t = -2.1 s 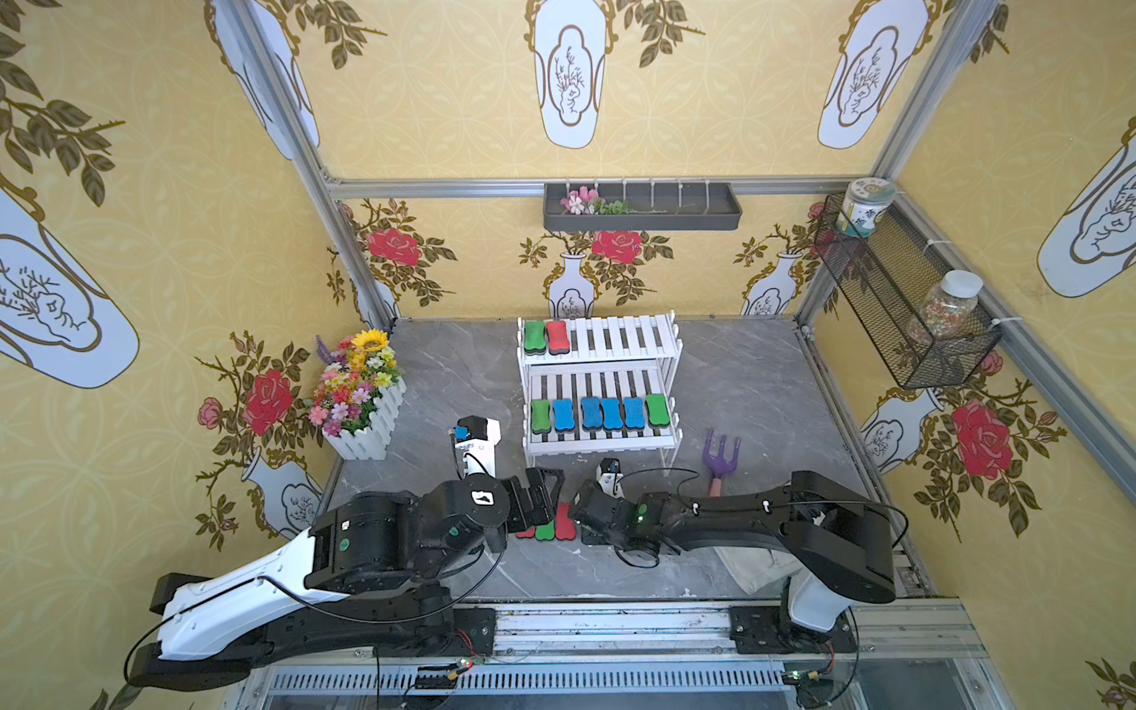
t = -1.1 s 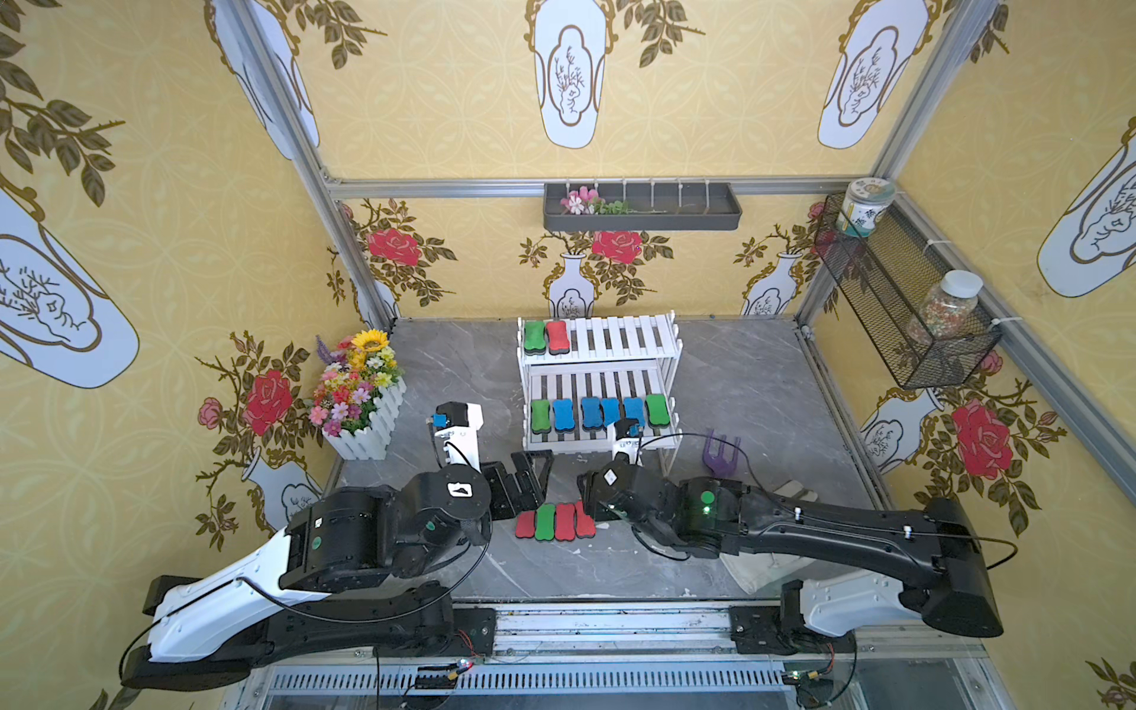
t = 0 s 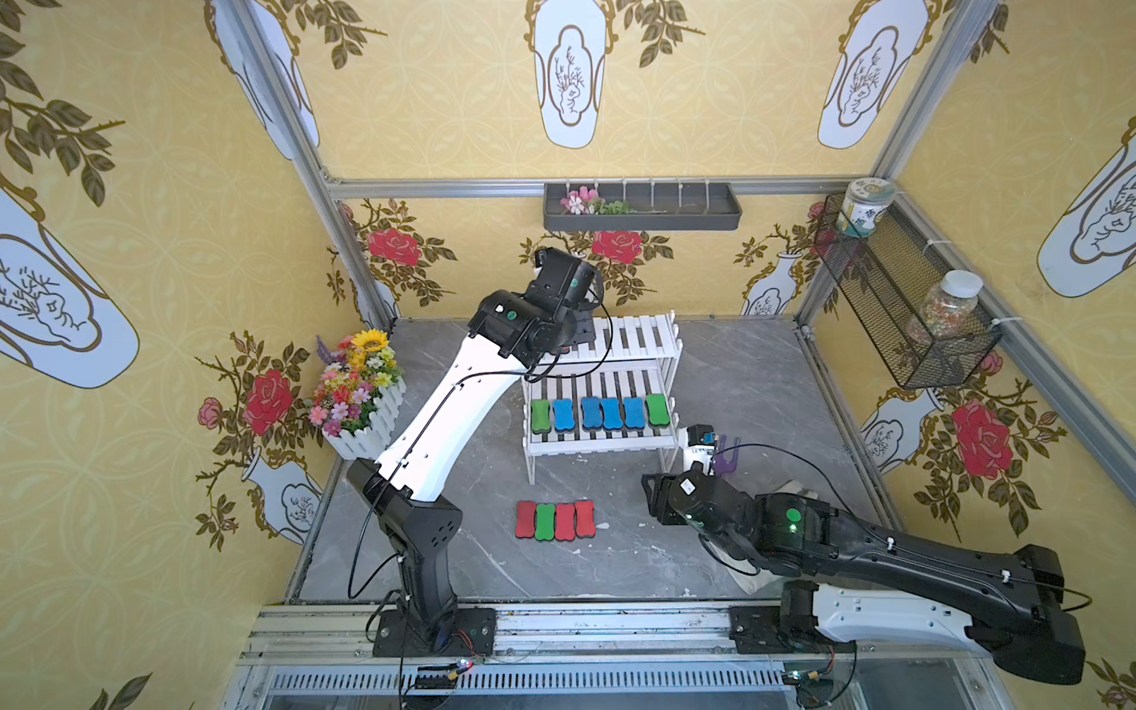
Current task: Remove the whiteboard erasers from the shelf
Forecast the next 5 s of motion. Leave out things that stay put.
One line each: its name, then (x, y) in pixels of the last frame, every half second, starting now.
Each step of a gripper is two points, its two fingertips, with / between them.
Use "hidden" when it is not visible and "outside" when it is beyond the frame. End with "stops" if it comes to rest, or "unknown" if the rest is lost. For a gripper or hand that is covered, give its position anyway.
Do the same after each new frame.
robot's left gripper: (554, 325)/(584, 320) (546, 335)/(574, 330) (546, 331)/(574, 326) (546, 336)/(571, 332) (551, 332)/(570, 329) (575, 422)/(596, 420) (591, 514)/(611, 512) (605, 520)/(622, 517) (600, 518)/(626, 514) (608, 510)/(651, 506) (556, 492)/(607, 479)
robot's right gripper: (643, 478)/(671, 479) (664, 482)/(692, 484) (669, 483)/(697, 485) (672, 481)/(700, 483) (675, 481)/(703, 484) (689, 477)/(717, 482) (729, 459)/(757, 467) (745, 448)/(775, 457) (740, 449)/(770, 458) (720, 474)/(751, 482) (631, 522)/(655, 523)

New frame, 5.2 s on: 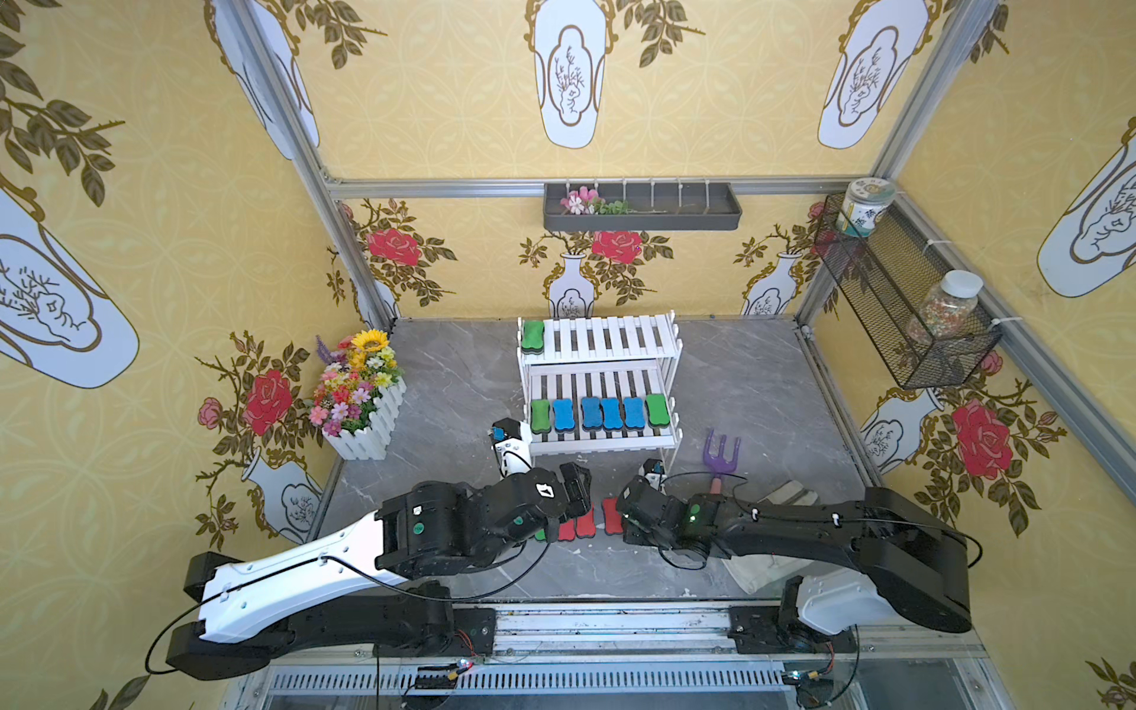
robot's left gripper: (539, 489)/(589, 475) (525, 486)/(576, 473) (519, 486)/(570, 473) (505, 387)/(549, 367) (511, 313)/(546, 305) (517, 323)/(549, 318) (519, 328)/(546, 324) (520, 329)/(547, 327) (517, 331)/(542, 332) (521, 327)/(540, 327) (540, 322)/(558, 321)
robot's right gripper: (622, 521)/(642, 523) (609, 512)/(624, 513) (596, 512)/(618, 512) (613, 473)/(641, 474) (636, 477)/(663, 479) (649, 478)/(676, 481) (651, 477)/(679, 480) stops

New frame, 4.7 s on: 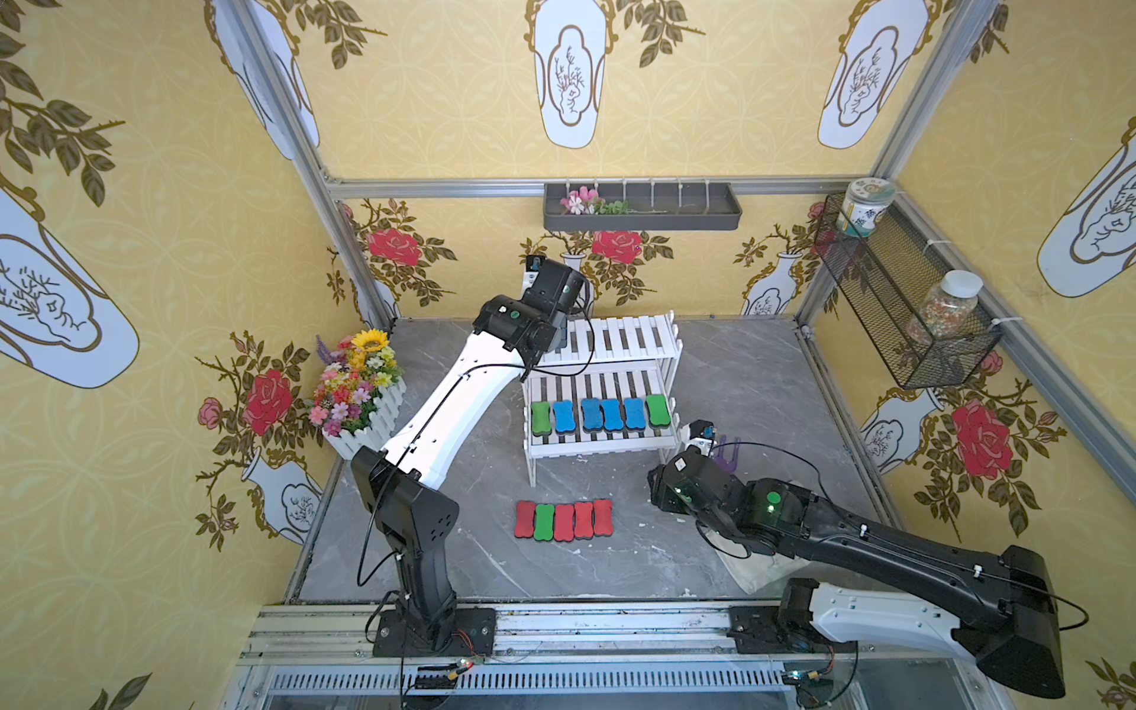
green eraser: hidden hidden hidden hidden (650, 520) (650, 520) (648, 520) (632, 514) (621, 517) stops
robot's left gripper: (524, 324)/(541, 324) (557, 355)/(577, 355) (614, 480)/(632, 483) (645, 505)/(662, 508) (632, 490)/(675, 495) (561, 469)/(615, 466) (516, 469)/(569, 462) (511, 471)/(565, 465) (508, 472)/(563, 466) (508, 471)/(563, 465) (521, 460)/(565, 452)
robot's right gripper: (649, 475)/(677, 479) (671, 460)/(699, 467) (728, 453)/(755, 465) (746, 459)/(774, 472) (733, 470)/(763, 484) (671, 528)/(696, 535) (652, 523)/(671, 527) (635, 514)/(648, 515) (619, 514)/(632, 514) (613, 507)/(629, 506) (629, 495)/(649, 494)

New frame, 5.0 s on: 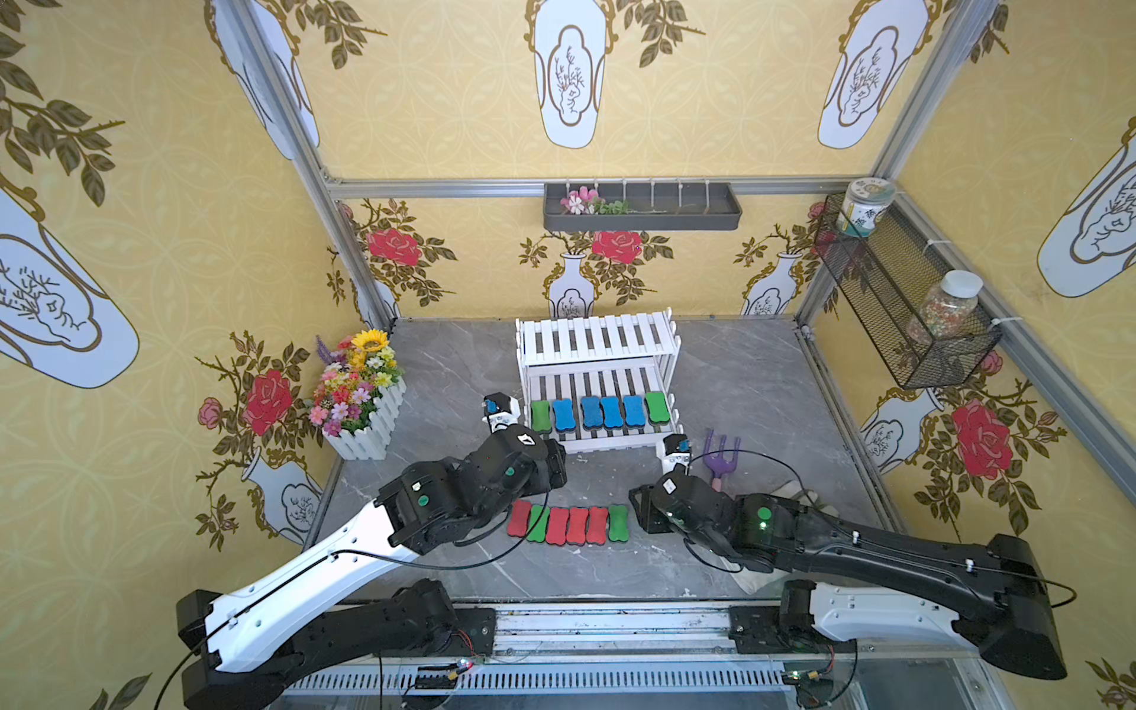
robot's left gripper: (521, 460)/(565, 452) (591, 442)/(626, 438) (579, 424)/(610, 418) (557, 423)/(585, 417) (552, 420)/(581, 414) (552, 417)/(580, 412) (551, 417)/(577, 412) (553, 418)/(572, 415) (592, 454)/(614, 453) (649, 511)/(669, 513) (657, 517)/(681, 520)
robot's right gripper: (629, 495)/(649, 494) (675, 490)/(696, 494) (688, 494)/(708, 497) (694, 494)/(714, 497) (697, 494)/(717, 498) (698, 494)/(718, 498) (701, 496)/(721, 499) (702, 496)/(722, 499) (712, 490)/(731, 495) (749, 466)/(768, 473) (758, 469)/(778, 477)

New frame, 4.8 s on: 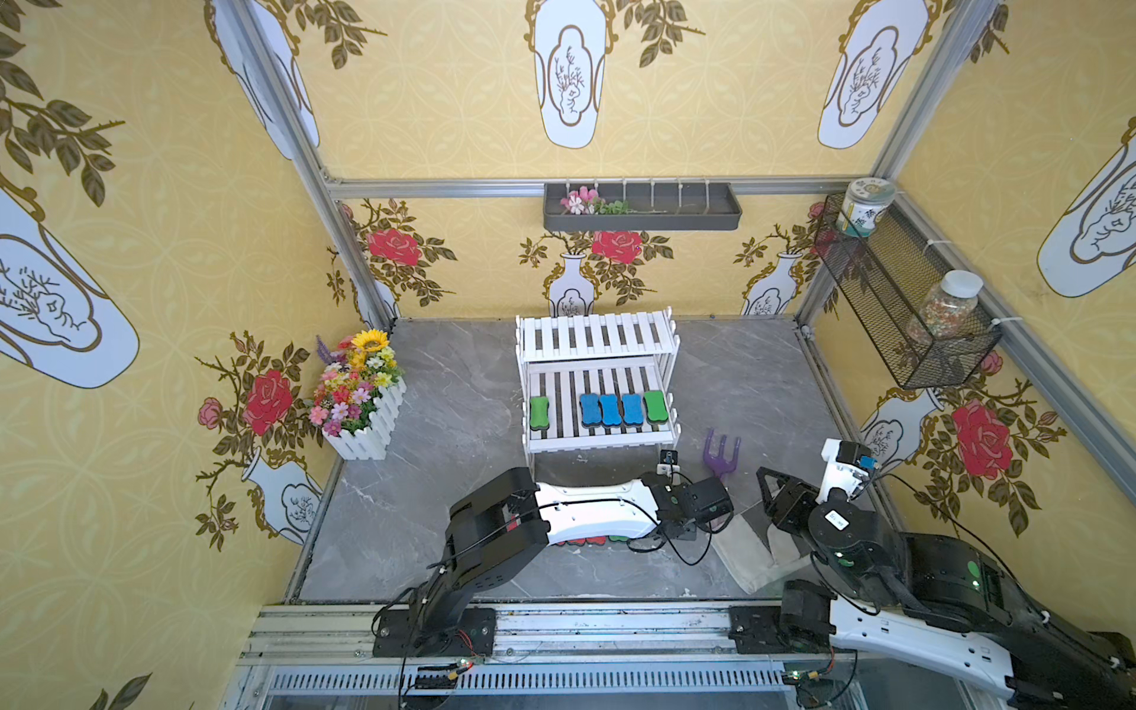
blue eraser: hidden hidden (667, 520) (667, 520) (656, 519) (636, 517) stops
robot's left gripper: (657, 515)/(676, 517) (651, 511)/(686, 516) (629, 478)/(686, 481) (546, 473)/(598, 466) (517, 461)/(570, 452) (515, 462)/(569, 453) (528, 457)/(579, 449) (574, 419)/(605, 415) (575, 415)/(602, 412) stops
robot's right gripper: (757, 471)/(777, 478) (760, 471)/(783, 481) (701, 503)/(727, 510) (672, 518)/(692, 523) (659, 517)/(675, 520) (637, 518)/(652, 518) (635, 482)/(659, 482) (677, 481)/(702, 484) (685, 480)/(709, 483) stops

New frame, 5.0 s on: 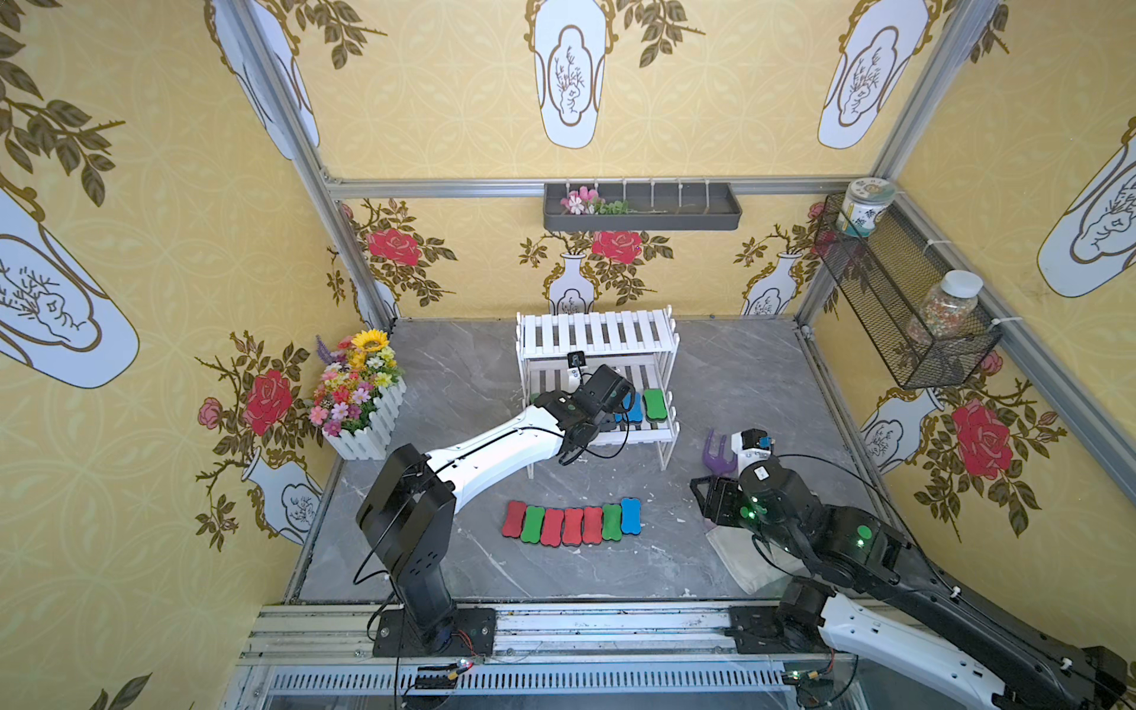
blue eraser: hidden hidden hidden (680, 525) (679, 526) (678, 527) (674, 524) (666, 519) (659, 515) stops
robot's left gripper: (577, 410)/(600, 407) (583, 404)/(600, 401) (639, 486)/(657, 485) (666, 516)/(682, 513) (661, 513)/(696, 504) (625, 486)/(676, 479) (582, 468)/(632, 465) (552, 465)/(602, 460) (546, 466)/(596, 462) (546, 466)/(597, 462) (529, 464)/(580, 457)
robot's right gripper: (691, 483)/(716, 486) (694, 482)/(719, 485) (728, 461)/(753, 468) (751, 456)/(777, 465) (747, 470)/(775, 480) (695, 526)/(717, 533) (678, 530)/(698, 535) (666, 521)/(683, 523) (648, 512)/(664, 512) (641, 509)/(658, 509) (623, 475)/(645, 472)

